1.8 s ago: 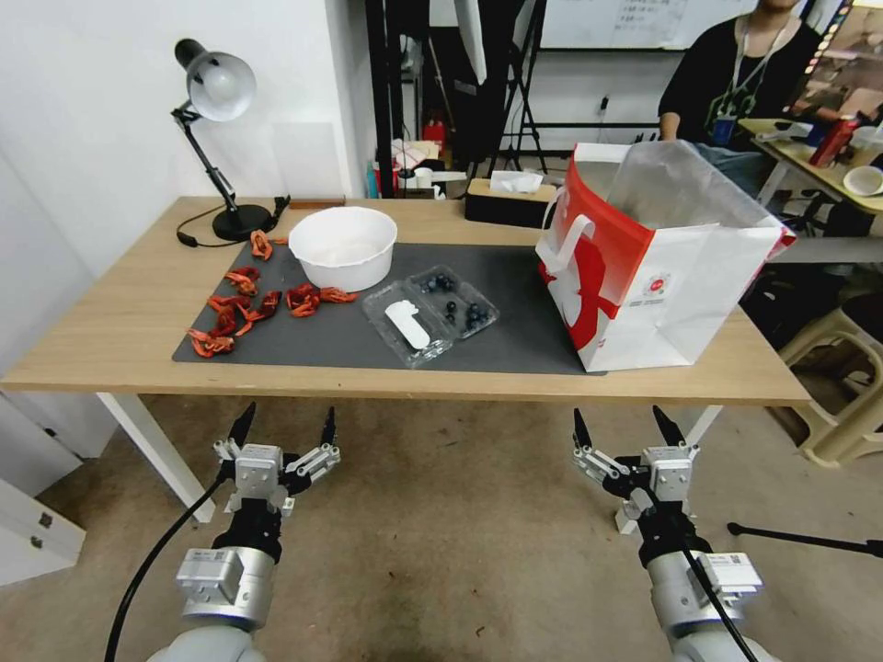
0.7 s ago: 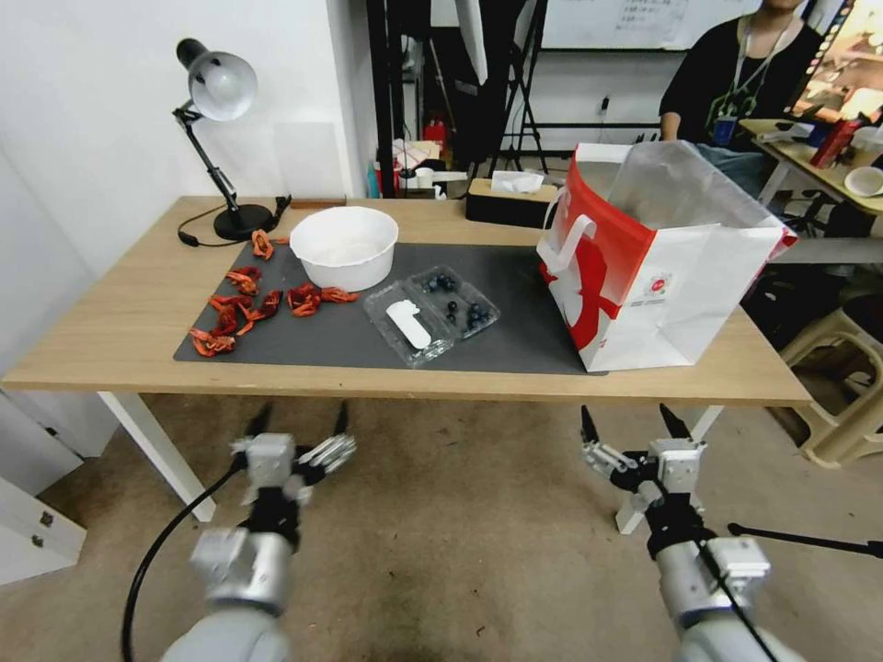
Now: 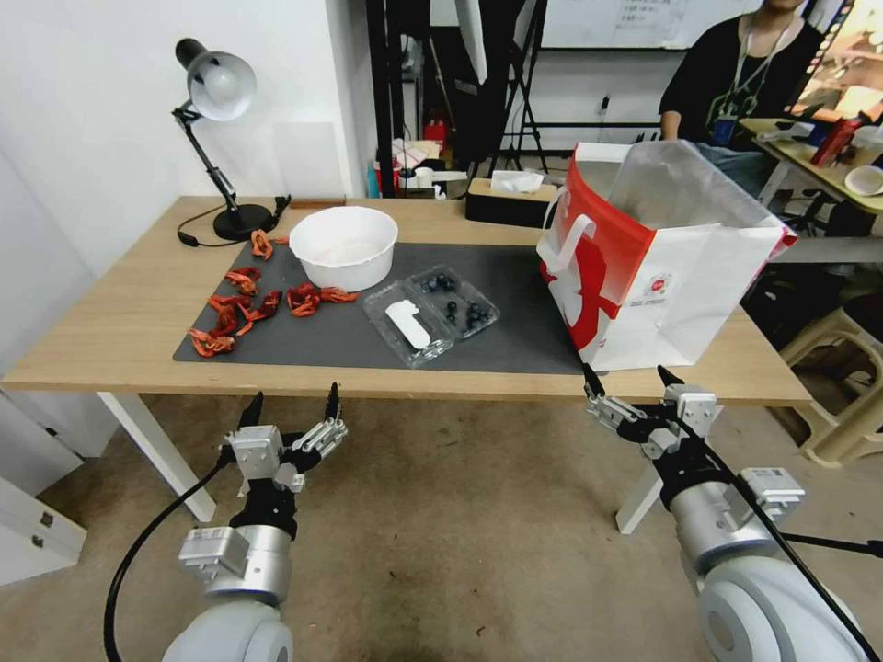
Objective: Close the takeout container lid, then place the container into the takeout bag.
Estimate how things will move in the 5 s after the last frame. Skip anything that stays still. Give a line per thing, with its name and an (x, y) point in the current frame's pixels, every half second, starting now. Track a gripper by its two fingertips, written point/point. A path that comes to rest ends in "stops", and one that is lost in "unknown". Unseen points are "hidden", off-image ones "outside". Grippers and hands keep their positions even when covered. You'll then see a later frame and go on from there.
robot's left gripper: (264, 395)/(335, 386) (258, 396)/(328, 387) (254, 400)/(324, 390) (253, 403)/(322, 393) stops
robot's right gripper: (659, 367)/(587, 365) (582, 332)/(521, 335) (543, 307)/(487, 308) (533, 298)/(480, 300) (535, 304)/(483, 306) (541, 308)/(489, 309) (543, 313)/(490, 314) (542, 321)/(488, 322) (538, 325)/(484, 327) (536, 325)/(481, 326) (584, 270)/(516, 275)

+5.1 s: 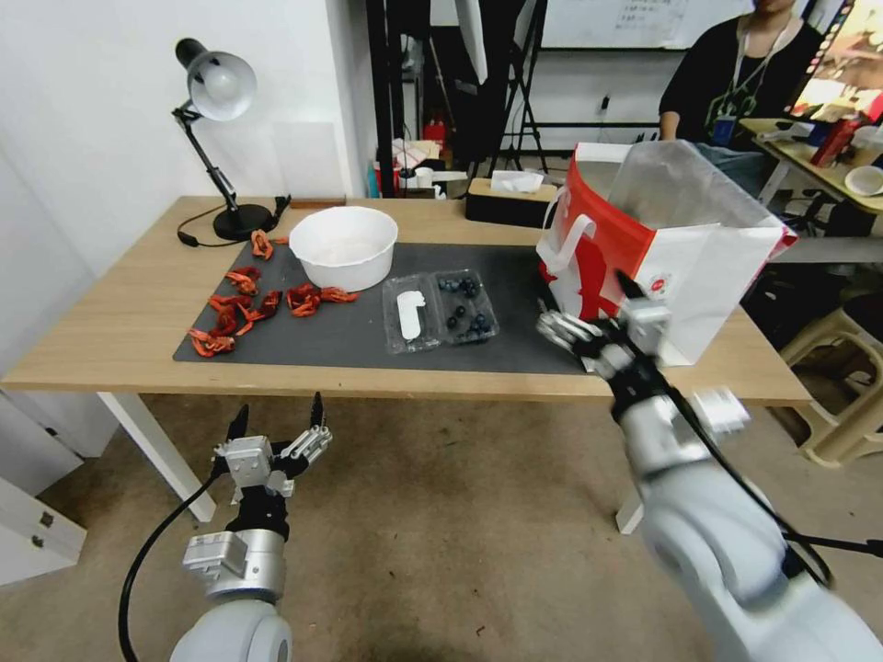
clear plastic clamshell container of blueberries: (440, 310) (440, 310) (440, 310) (440, 310) (440, 310) (440, 310) (440, 310) (439, 307) (443, 303) (452, 299) (459, 298)
robot's left gripper: (250, 407)/(318, 396) (251, 405)/(319, 394) (250, 403)/(319, 392) (319, 366)/(375, 358) (416, 368)/(438, 327) (449, 360)/(465, 313) (435, 354)/(450, 307) (421, 344)/(440, 301) (413, 322)/(451, 296) (429, 299)/(471, 279) (456, 293)/(493, 267)
robot's right gripper: (605, 269)/(533, 275) (651, 357)/(564, 363) (629, 389)/(549, 394) (625, 394)/(546, 398) (633, 400)/(555, 401) (647, 398)/(566, 398) stops

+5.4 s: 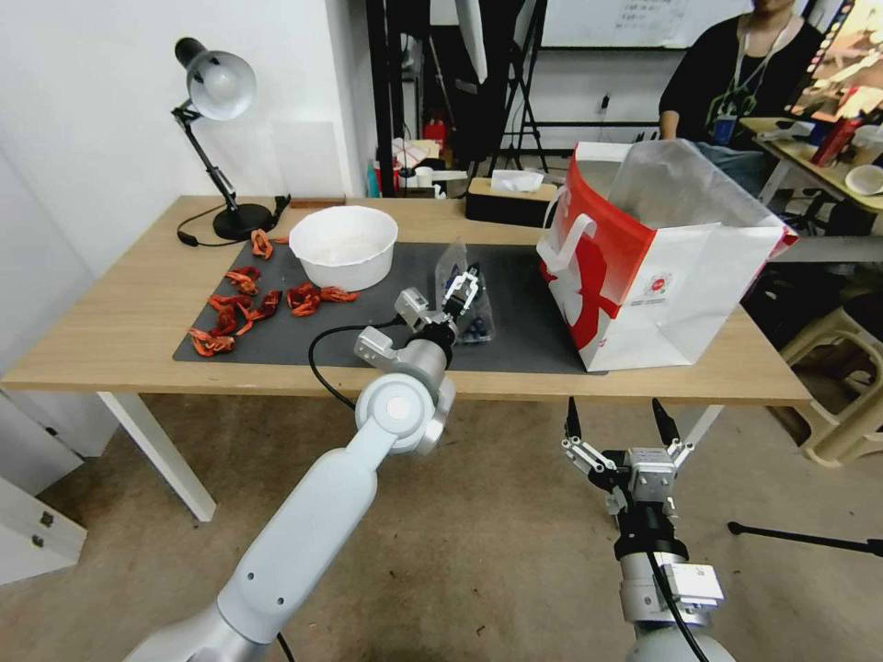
robot's left gripper: (460, 301)/(479, 264) (474, 301)/(481, 287) (477, 316)/(478, 316) (477, 321)/(477, 321) (479, 319)/(479, 319) (475, 318)/(475, 318) (473, 318)/(473, 318) (470, 319)/(470, 318) (465, 320)/(466, 319) (426, 295)/(430, 293) (338, 306)/(375, 304)
robot's right gripper: (653, 401)/(572, 400) (651, 402)/(571, 401) (653, 399)/(572, 398) (659, 379)/(580, 375) (624, 356)/(561, 345) (561, 323)/(514, 304) (530, 305)/(487, 284) (494, 307)/(466, 295) (478, 306)/(474, 304) stops

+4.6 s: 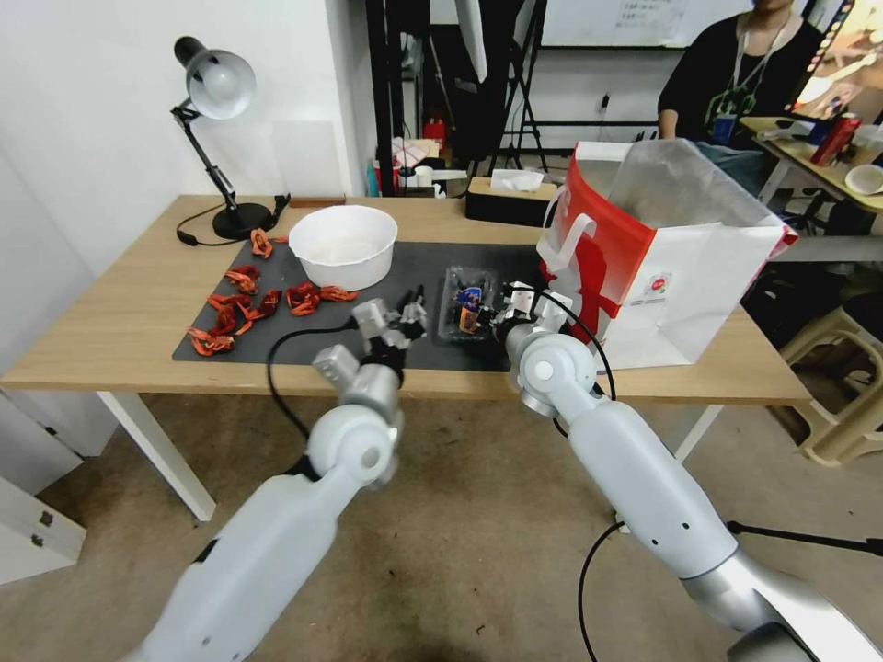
clear plastic clamshell container of blueberries: (468, 305) (468, 305) (468, 305) (487, 286) (575, 197) (664, 109) hidden hidden hidden hidden hidden
robot's left gripper: (412, 293)/(421, 289) (314, 315)/(361, 313) (248, 361)/(314, 360) (246, 394)/(311, 392) (243, 394)/(308, 392) (245, 390)/(311, 389) (251, 386)/(316, 386) (249, 384)/(314, 384) (249, 385)/(314, 384) (249, 388)/(314, 386) (248, 393)/(313, 390)
robot's right gripper: (481, 306)/(480, 306) (480, 305)/(480, 305) (481, 303)/(481, 303) (481, 291)/(481, 291) (509, 190)/(509, 190) (693, 103)/(693, 103) (729, 171)/(707, 160) (714, 104)/(671, 75) (612, 231)/(539, 258) (622, 346)/(548, 360) (612, 391)/(541, 399)

